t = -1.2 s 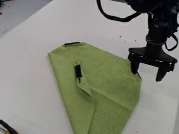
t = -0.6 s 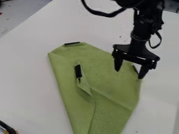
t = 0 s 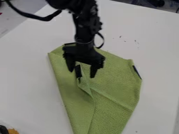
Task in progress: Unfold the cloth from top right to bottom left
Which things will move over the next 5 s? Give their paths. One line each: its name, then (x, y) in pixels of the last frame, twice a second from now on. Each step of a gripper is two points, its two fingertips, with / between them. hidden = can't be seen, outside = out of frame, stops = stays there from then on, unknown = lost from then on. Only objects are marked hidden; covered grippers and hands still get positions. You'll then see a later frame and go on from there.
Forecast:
green cloth: (96, 87) (96, 87) (96, 87) (96, 87) (96, 87) (96, 87) (96, 87) (96, 87) (96, 87) (95, 87) (86, 89)
black robot gripper: (71, 72)/(92, 78) (67, 69)/(82, 74) (71, 70)/(79, 72) (74, 70)/(83, 73) (75, 69)/(92, 74) (72, 70)/(90, 75) (72, 73)/(85, 76) (76, 74)/(80, 75) (69, 74)/(72, 75) (56, 76)/(58, 77) (31, 81)/(34, 82)

